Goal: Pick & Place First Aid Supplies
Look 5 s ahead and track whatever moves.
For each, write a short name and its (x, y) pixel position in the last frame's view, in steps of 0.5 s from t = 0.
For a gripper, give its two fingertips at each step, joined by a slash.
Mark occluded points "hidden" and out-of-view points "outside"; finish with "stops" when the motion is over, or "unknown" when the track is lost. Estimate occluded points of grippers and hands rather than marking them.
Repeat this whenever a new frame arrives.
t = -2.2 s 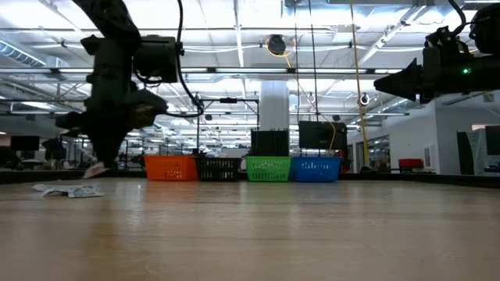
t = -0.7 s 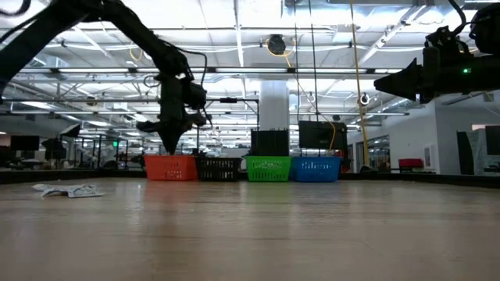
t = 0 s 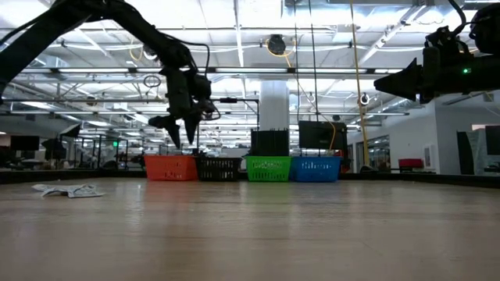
white wrapped bandage: (54, 189) (54, 189) (54, 189) (54, 189) (54, 189) (54, 189) (57, 178) (76, 142) (110, 131) (152, 133) (170, 137)
robot's left gripper: (179, 148)/(191, 145) (189, 142)/(195, 138) (165, 141)/(170, 136) (124, 146)/(126, 141) (82, 173)/(87, 168) (51, 190)/(59, 189) (50, 194)/(50, 194) (80, 149)/(80, 149) (111, 130)/(112, 130) (150, 134)/(150, 134) (169, 137)/(169, 137)

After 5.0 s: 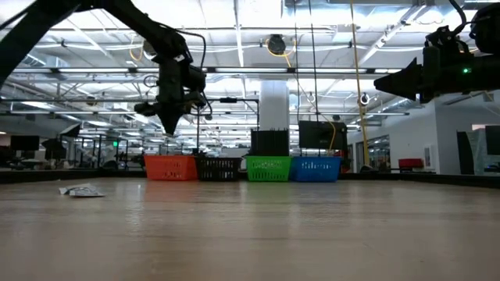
white wrapped bandage: (170, 137) (169, 153) hidden hidden hidden hidden hidden hidden hidden hidden hidden
white and tan wrapped bandage: (77, 190) (77, 190) (77, 190) (77, 190) (77, 190) (76, 190) (73, 190) (74, 174) (81, 143) (98, 128) (138, 129)
robot's left gripper: (169, 137)/(169, 137) (166, 149)/(177, 148) (167, 145)/(184, 143) (148, 145)/(169, 140) (92, 150)/(119, 148) (80, 173)/(111, 170) (71, 195)/(95, 193) (82, 196)/(82, 196) (99, 148)/(99, 148) (108, 133)/(108, 133) (142, 131)/(142, 131)

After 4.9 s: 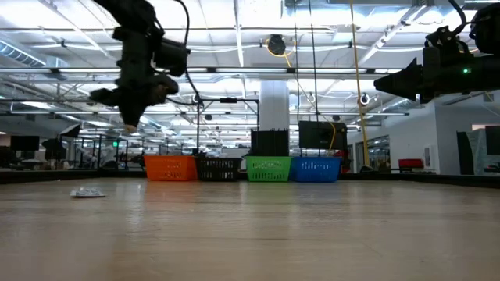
white and tan wrapped bandage: (130, 129) (170, 131) (172, 150) hidden hidden hidden hidden hidden hidden hidden hidden
robot's left gripper: (131, 133)/(131, 133) (169, 133)/(169, 133) (167, 147)/(171, 147) (170, 147)/(177, 147) (182, 131)/(184, 130) (172, 127)/(167, 124) (132, 125)/(121, 120) (104, 144)/(91, 140) (106, 179)/(84, 175) (102, 196)/(78, 196) (88, 200)/(86, 200)

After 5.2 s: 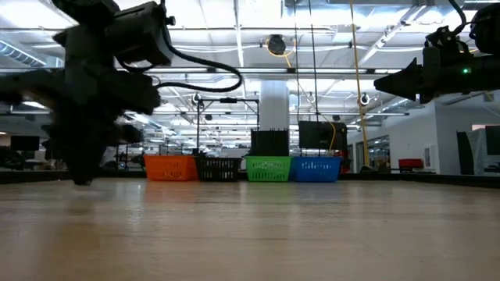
white printed first aid packet: (84, 184) (109, 130) (123, 134) (149, 136) (171, 143) (173, 155) hidden hidden hidden hidden hidden
robot's left gripper: (85, 191)/(85, 191) (113, 134)/(113, 134) (115, 138)/(115, 138) (151, 138)/(151, 138) (170, 143)/(170, 143) (173, 156)/(174, 156) (172, 148)/(189, 146) (191, 119)/(209, 106) (161, 94)/(171, 82) (140, 95)/(147, 82) (130, 88)/(136, 76)

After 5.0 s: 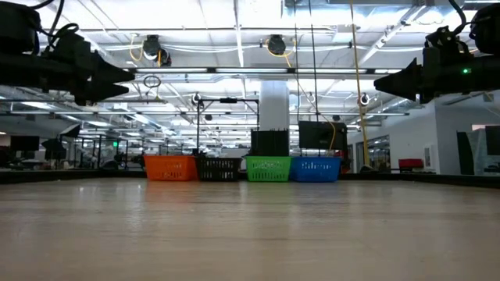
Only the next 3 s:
robot's left gripper: (130, 88)/(136, 76) (128, 97)/(135, 87) stops

